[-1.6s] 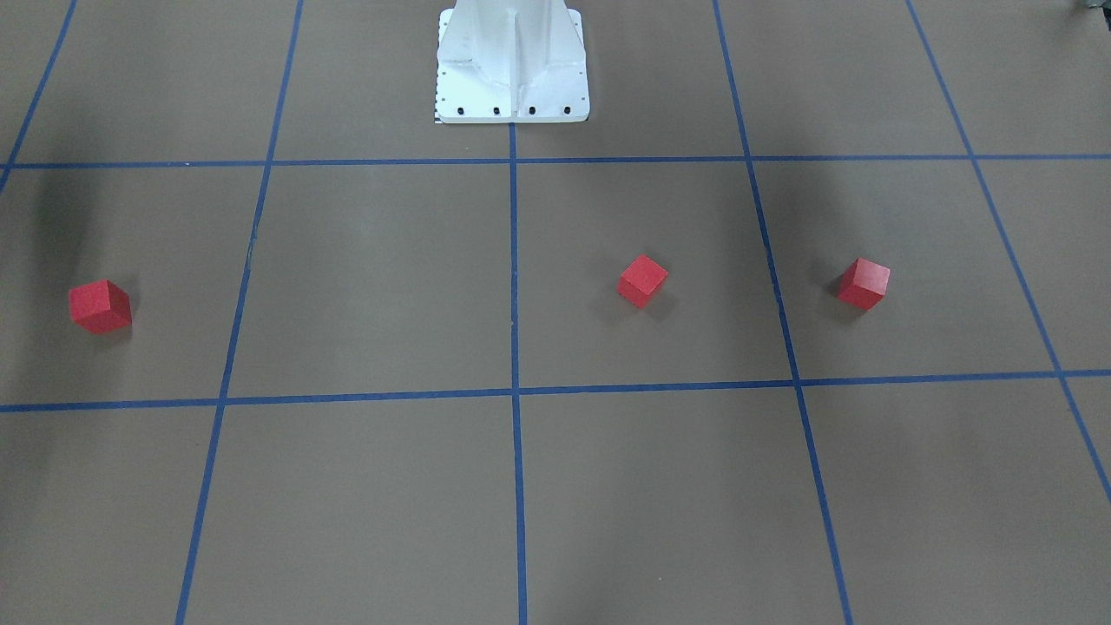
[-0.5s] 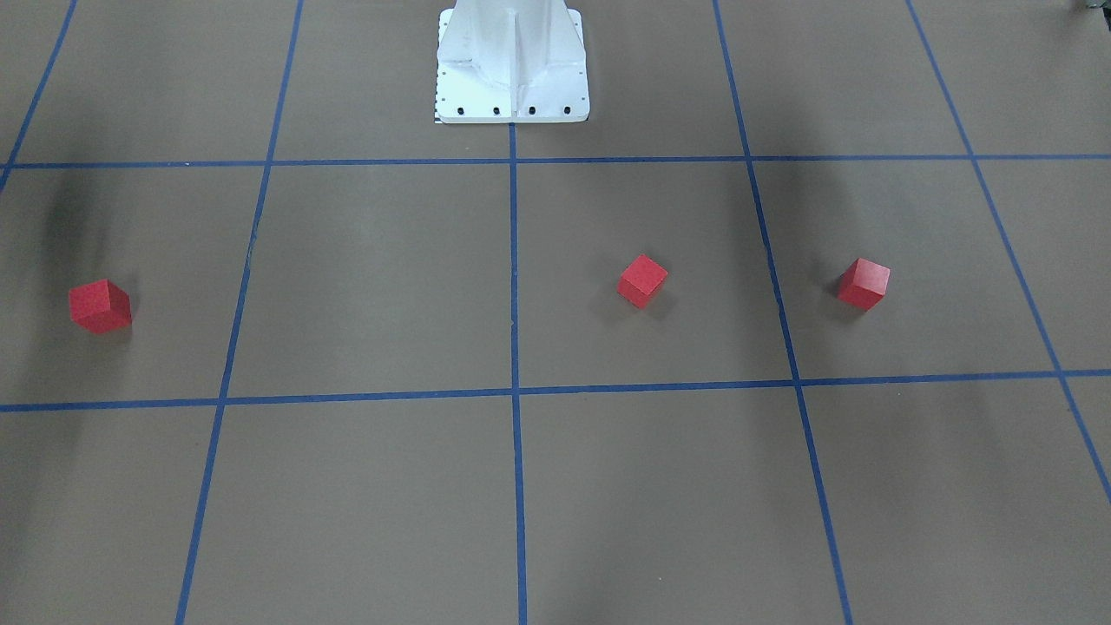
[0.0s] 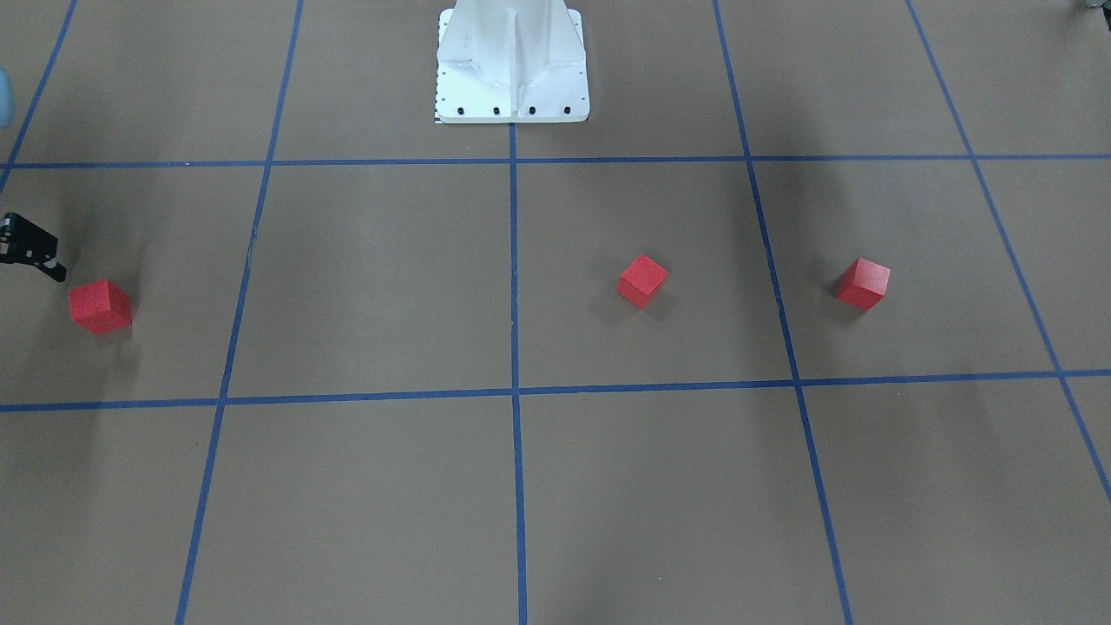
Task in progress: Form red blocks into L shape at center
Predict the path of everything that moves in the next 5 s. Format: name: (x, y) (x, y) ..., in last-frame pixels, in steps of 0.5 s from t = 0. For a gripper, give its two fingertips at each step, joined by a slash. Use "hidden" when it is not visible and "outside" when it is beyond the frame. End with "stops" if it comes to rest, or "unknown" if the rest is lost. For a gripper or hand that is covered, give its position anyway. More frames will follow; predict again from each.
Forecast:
red cube: (101, 306) (101, 306) (105, 306) (151, 306) (220, 303) (400, 286) (492, 277) (502, 276) (506, 277) stops
robot's left gripper: outside outside outside outside outside outside outside/(1108, 202) outside/(1106, 203) outside/(1106, 203) outside/(1105, 203) (1069, 242)/(1013, 234)
robot's right gripper: (71, 279)/(3, 298) (117, 287)/(52, 307) (126, 303)/(70, 321) (128, 295)/(92, 308) (290, 304)/(256, 312) (468, 282)/(432, 285) (516, 283)/(481, 284) (523, 280)/(489, 280) (530, 283)/(496, 284) (547, 277)/(489, 278) (501, 255)/(438, 258)

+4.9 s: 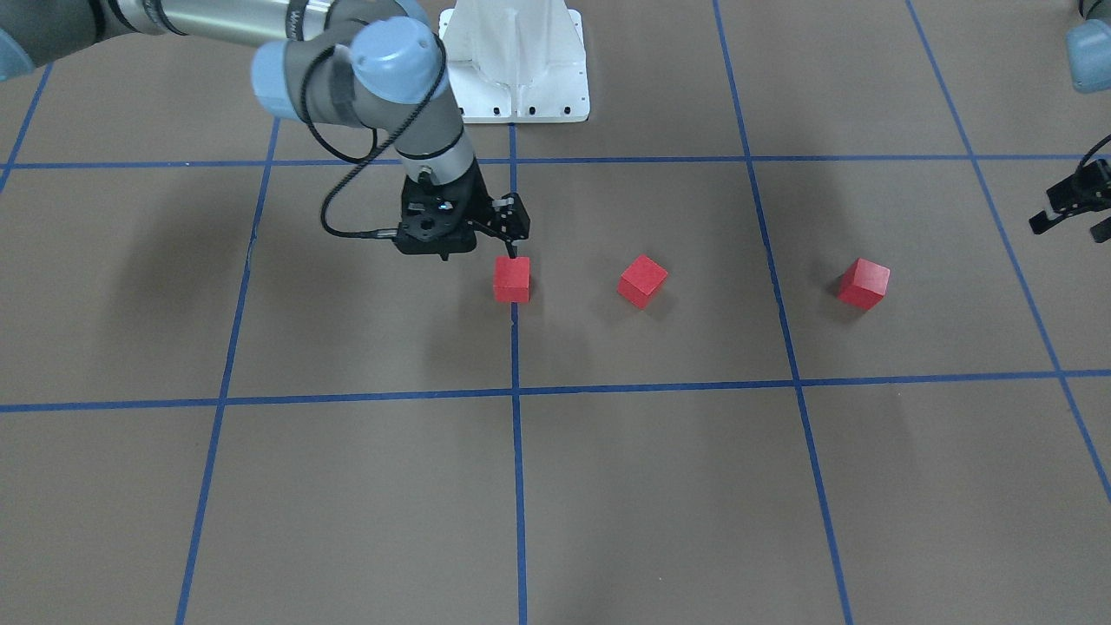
red cube: (642, 281) (642, 281) (642, 281) (642, 281) (642, 281) (642, 283) (642, 285) (623, 291) (602, 297) (569, 302) (536, 308)
robot's left gripper: (1095, 238)/(1038, 229) (900, 264)/(851, 273) (745, 250)/(707, 279) (673, 249)/(638, 284) (659, 250)/(623, 284) (653, 257)/(619, 290) (658, 273)/(629, 302) (652, 281)/(631, 301) (618, 303)/(585, 309) (557, 353)/(519, 349) (532, 350)/(495, 346)
robot's right gripper: (520, 259)/(458, 262) (390, 252)/(324, 259) (341, 269)/(274, 275) (334, 274)/(267, 279) (334, 275)/(267, 280) (333, 275)/(267, 280) stops

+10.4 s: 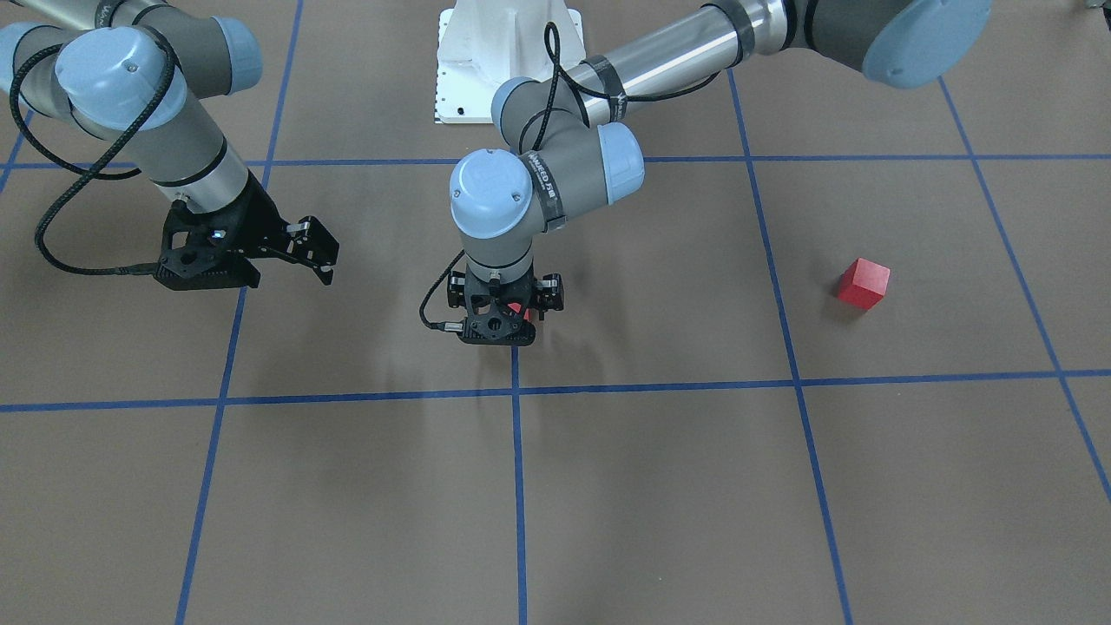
red cube: (863, 283) (863, 283) (863, 283) (863, 283) (863, 283) (863, 283) (863, 283) (860, 286) (849, 288) (838, 289) (794, 294)
robot's left gripper: (537, 317)/(477, 314) (585, 313)/(521, 310) (757, 278)/(695, 279) (909, 270)/(844, 257) (913, 288)/(852, 267) (901, 299)/(841, 278) (897, 300)/(840, 281) (888, 299)/(840, 283) (873, 299)/(840, 287) (867, 295)/(831, 287) (806, 293)/(772, 303)

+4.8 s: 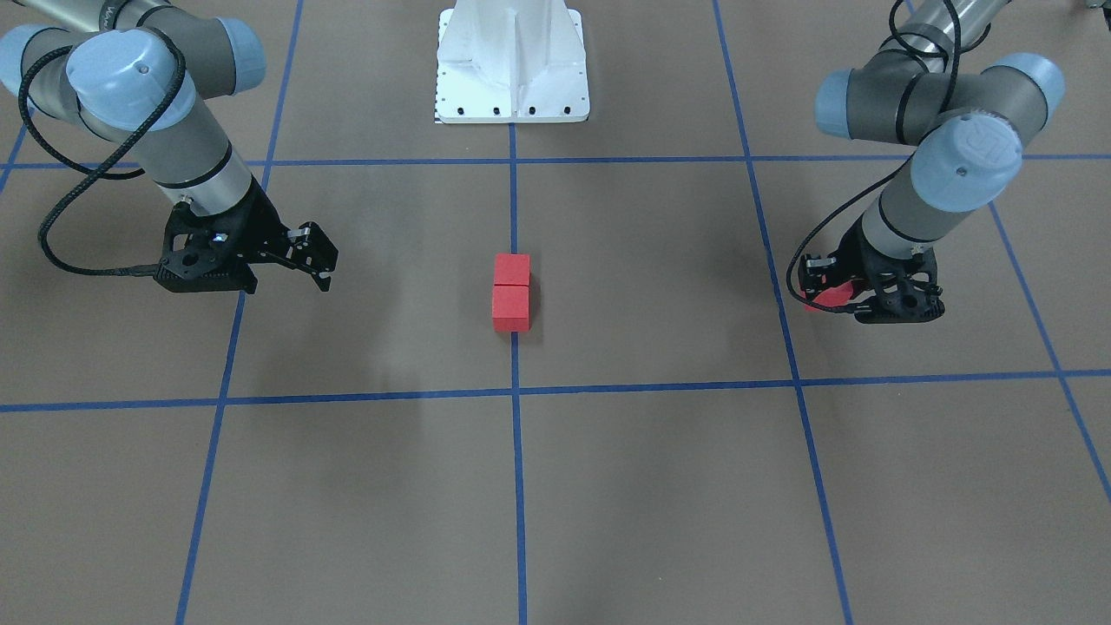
red cube: (831, 290) (741, 301) (650, 311) (579, 317) (563, 307) (558, 306) stops
robot's left gripper: (846, 296)/(810, 296) (731, 291)/(706, 314) (641, 314)/(629, 345) (591, 305)/(585, 337) (576, 293)/(571, 326) (565, 288)/(562, 321) (562, 286)/(560, 319) (557, 288)/(556, 321) (558, 289)/(557, 322) (559, 289)/(558, 322) (559, 277)/(557, 327)

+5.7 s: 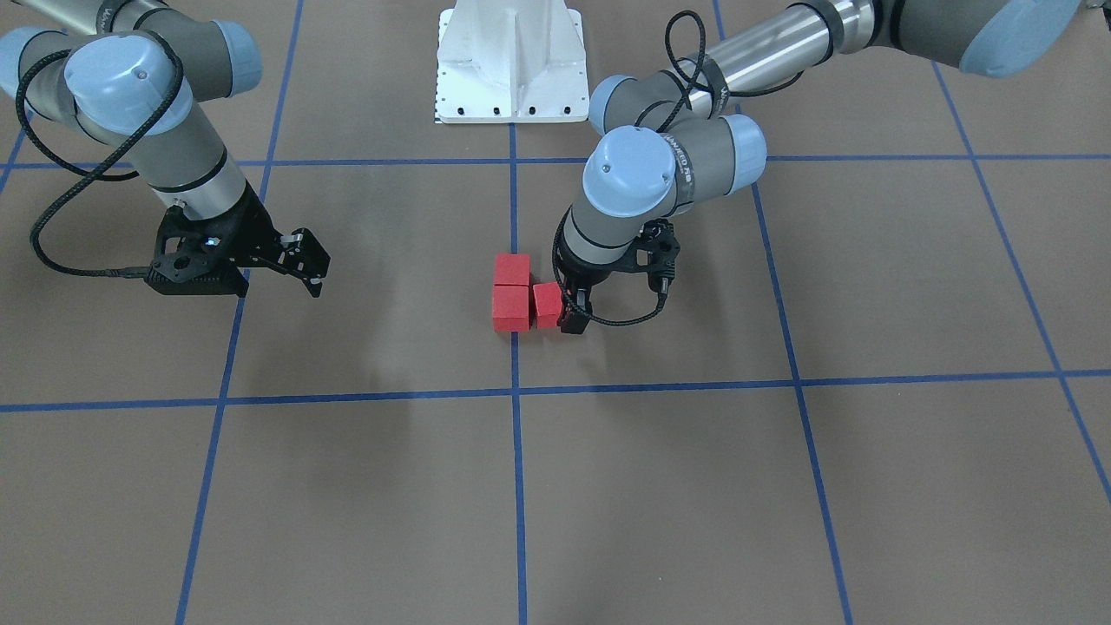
robot's left gripper: (565, 268)/(562, 324) (591, 256)/(590, 311) (583, 245)/(580, 299) (579, 242)/(575, 295) (576, 240)/(571, 293) (576, 241)/(571, 294) (576, 243)/(572, 296) (575, 244)/(570, 297) (569, 244)/(564, 298) (576, 249)/(571, 302) (585, 251)/(579, 305)

